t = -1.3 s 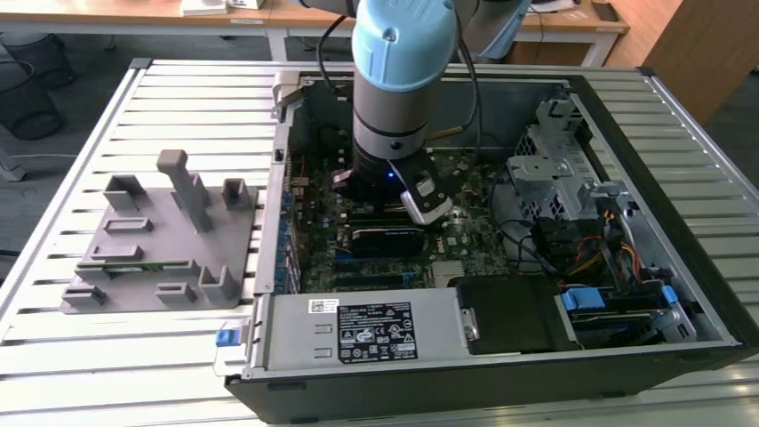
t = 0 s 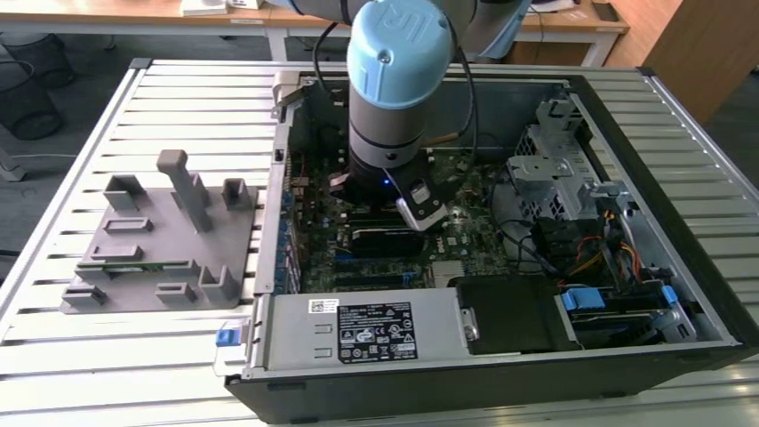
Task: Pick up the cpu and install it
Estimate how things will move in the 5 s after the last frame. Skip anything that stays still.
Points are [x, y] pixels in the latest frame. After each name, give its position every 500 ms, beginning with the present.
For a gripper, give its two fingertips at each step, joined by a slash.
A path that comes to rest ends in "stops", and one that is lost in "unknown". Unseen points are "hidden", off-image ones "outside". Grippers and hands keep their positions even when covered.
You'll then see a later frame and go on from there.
gripper: [374, 212]/[373, 212] [372, 209]/[372, 209] [372, 207]/[371, 207] [372, 201]/[372, 201] [372, 195]/[372, 195] [374, 192]/[373, 192] [379, 190]/[378, 190] [380, 185]/[380, 185] [384, 185]/[383, 185] [394, 185]/[394, 185] [397, 188]/[397, 188]

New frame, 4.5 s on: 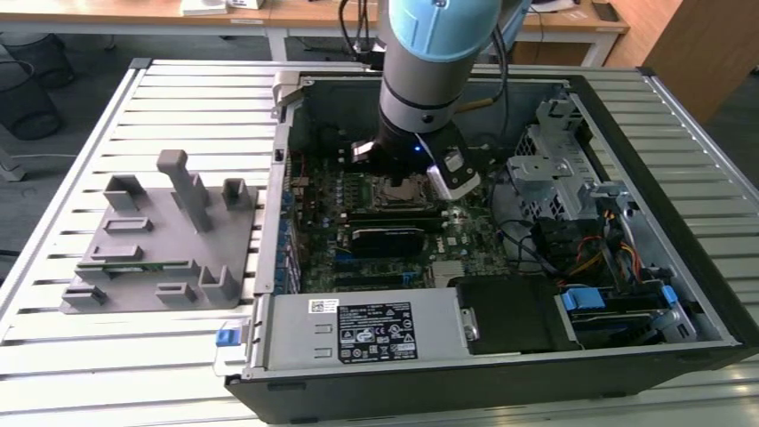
gripper: [394, 185]/[394, 185] [397, 188]/[397, 188] [398, 194]/[398, 194] [399, 200]/[398, 200] [391, 203]/[391, 203] [385, 208]/[384, 208] [384, 210]/[384, 210] [382, 212]/[381, 212] [378, 213]/[378, 213] stops

